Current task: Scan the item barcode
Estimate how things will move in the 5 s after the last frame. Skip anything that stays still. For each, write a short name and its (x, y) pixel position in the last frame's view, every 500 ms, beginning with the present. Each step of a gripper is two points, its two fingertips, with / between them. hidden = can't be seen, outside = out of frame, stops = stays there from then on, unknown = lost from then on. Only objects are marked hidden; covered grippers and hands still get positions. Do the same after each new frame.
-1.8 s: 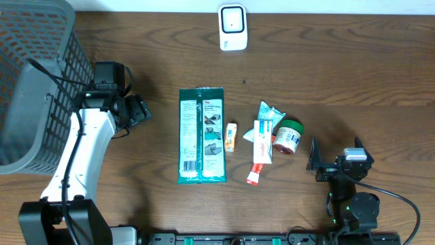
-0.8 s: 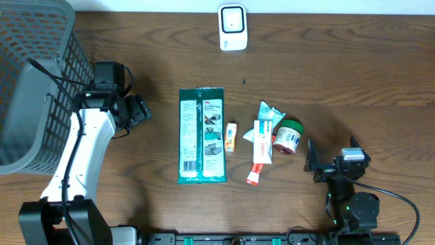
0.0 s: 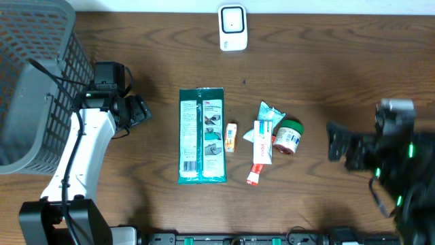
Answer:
robot's right gripper: (328, 123)/(372, 123) (307, 106)/(311, 106) (283, 133)/(298, 135) (257, 144)/(273, 144) (236, 152)/(256, 145) (246, 155)/(262, 149) (267, 131)/(288, 131) (268, 152)/(285, 155) (259, 162)/(273, 165) (265, 156)/(279, 160) (264, 159)/(276, 162)

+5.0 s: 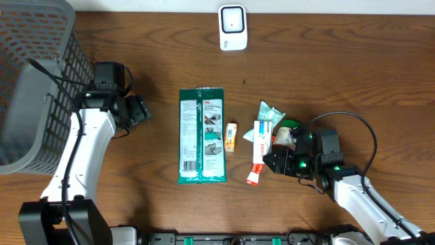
robot's right gripper: (264, 159)/(276, 162) (263, 159)/(276, 163) (259, 158)/(269, 161) (260, 159)/(265, 161) (263, 165)/(269, 167) (256, 163)/(267, 161) (254, 155)/(271, 154) (278, 124)/(316, 127) (352, 120)/(389, 141) (350, 121)/(386, 140) (335, 124)/(364, 138)

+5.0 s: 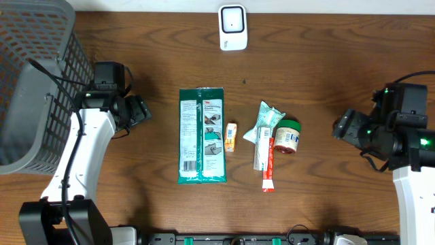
robot's right gripper: (335, 124)/(364, 138) (286, 140)/(309, 146) (258, 158)/(280, 159) (249, 163)/(269, 164) (257, 164)/(264, 164) (259, 160)/(266, 160) (257, 161)/(272, 162) (254, 172)/(268, 173) (257, 171)/(264, 172) (259, 171)/(265, 171) (263, 171)/(268, 171)

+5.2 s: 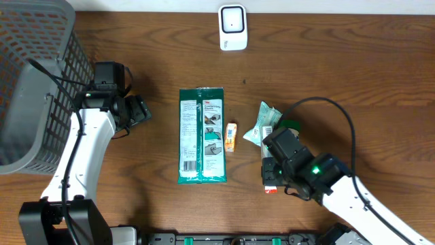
white Panadol box: (268, 152) (263, 166) (268, 199) hidden hidden hidden hidden (251, 190) (250, 190) (250, 190) (237, 189)
robot's right gripper: (266, 171)/(271, 171) (266, 176)/(272, 176) (257, 171)/(269, 170) (259, 198)/(273, 193) (271, 221)/(285, 220) (284, 222)/(284, 222) (276, 218)/(279, 218) (277, 195)/(277, 195) (280, 172)/(285, 172) (275, 196)/(275, 196) (264, 190)/(272, 191)

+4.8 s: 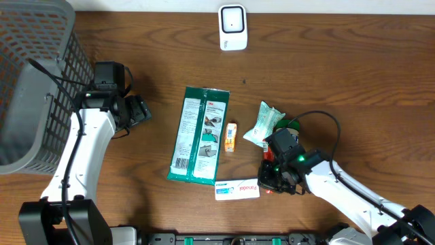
white Panadol box: (237, 189) (237, 189) (237, 189) (237, 187) hidden (243, 174) (239, 145) (247, 58) (230, 10) hidden hidden
robot's right gripper: (260, 183)/(261, 184) (250, 178)/(266, 167) (250, 201)/(254, 178) (256, 197)/(257, 182) (249, 198)/(251, 181) (249, 191)/(251, 183) (244, 161)/(246, 158) (253, 76)/(257, 74) (231, 30)/(234, 29) (236, 39)/(239, 38) (242, 37)/(245, 37)

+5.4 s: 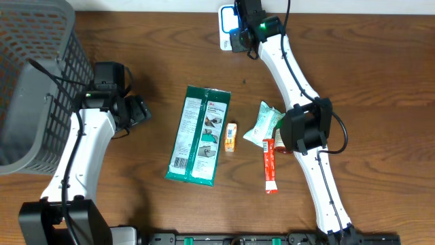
white Panadol box: hidden hidden hidden hidden hidden (391, 112) (401, 122) stops
robot's right gripper: (241, 40)/(243, 40) (240, 48)/(242, 48) (238, 47)/(241, 47) (299, 31)/(302, 31) (367, 70)/(371, 70) (379, 112)/(405, 120) (364, 115)/(397, 127) (338, 97)/(351, 107) (323, 69)/(348, 81) (283, 102)/(312, 110) (274, 123)/(300, 129)

